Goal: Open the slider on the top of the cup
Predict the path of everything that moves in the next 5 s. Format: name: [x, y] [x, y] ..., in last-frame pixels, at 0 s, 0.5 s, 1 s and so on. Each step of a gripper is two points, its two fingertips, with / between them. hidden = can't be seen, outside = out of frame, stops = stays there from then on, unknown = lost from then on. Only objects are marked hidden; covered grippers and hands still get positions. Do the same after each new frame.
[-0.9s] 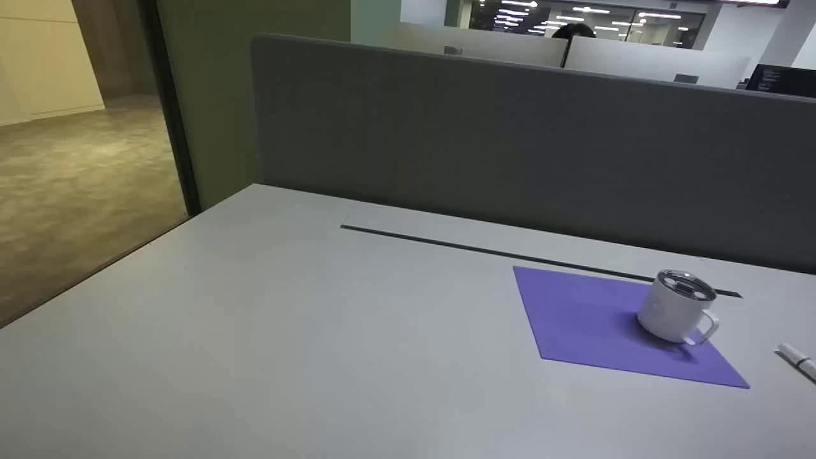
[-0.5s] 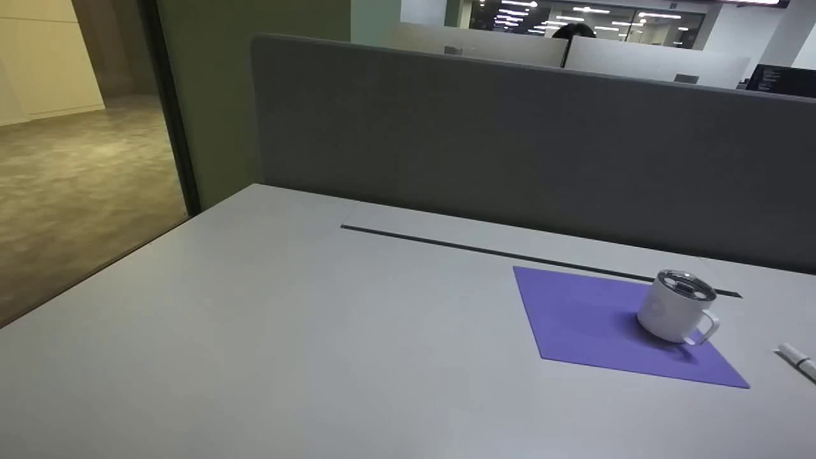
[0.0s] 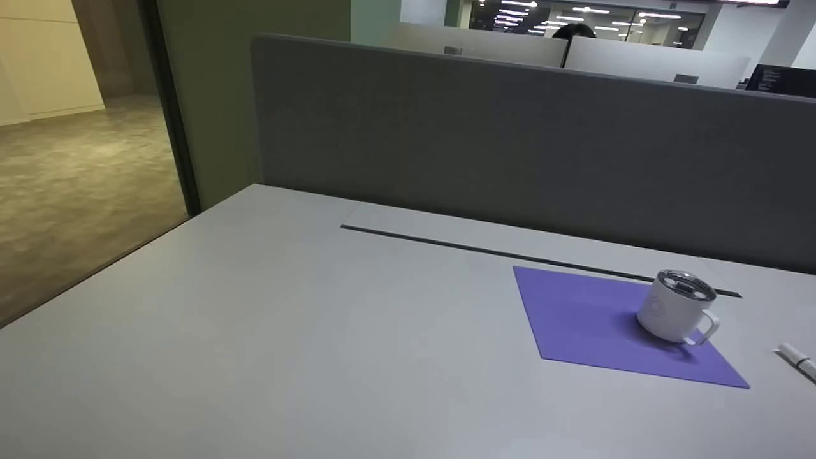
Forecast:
black robot gripper: outside outside [745, 240]/[750, 241] [742, 240]/[747, 241] [733, 241]/[738, 242] [708, 258]/[713, 259] [694, 273]/[699, 273] [683, 287]/[688, 287] [681, 289]/[686, 289] [681, 289]/[686, 289] [690, 265]/[696, 266]

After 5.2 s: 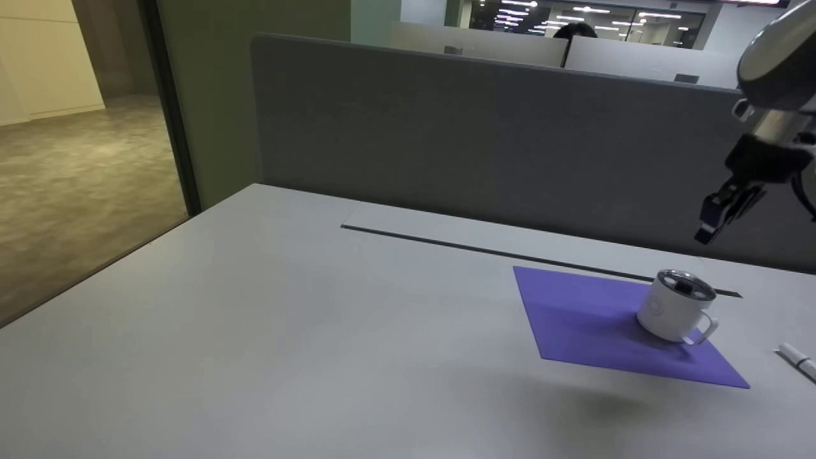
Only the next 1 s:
black robot gripper: [700, 241]/[705, 242] [763, 205]/[770, 206] [755, 198]/[762, 199]

